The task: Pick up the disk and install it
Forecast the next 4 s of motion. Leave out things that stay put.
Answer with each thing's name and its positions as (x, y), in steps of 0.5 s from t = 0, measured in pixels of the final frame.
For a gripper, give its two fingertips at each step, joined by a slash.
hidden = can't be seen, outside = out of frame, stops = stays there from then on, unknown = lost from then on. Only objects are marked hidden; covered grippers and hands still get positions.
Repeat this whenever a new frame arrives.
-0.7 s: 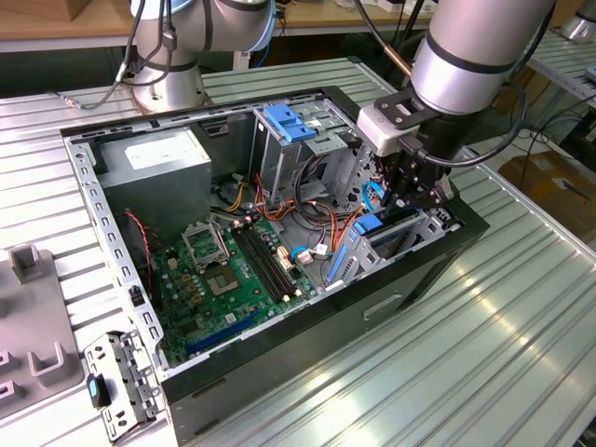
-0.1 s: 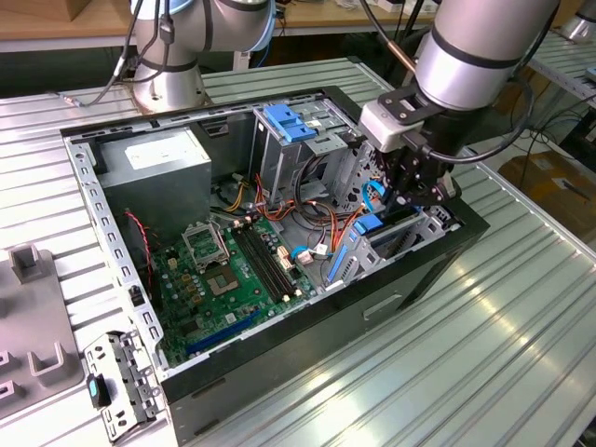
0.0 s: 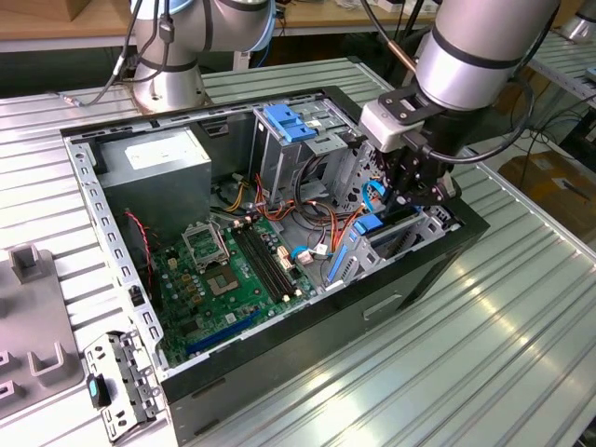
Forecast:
gripper: (392, 199)/(395, 203) (392, 200)/(395, 203) (392, 202)/(395, 205) (391, 204)/(394, 208) (391, 205)/(394, 209) (392, 199)/(398, 206) (398, 187)/(405, 195) (402, 190)/(402, 191) (402, 190)/(402, 191)

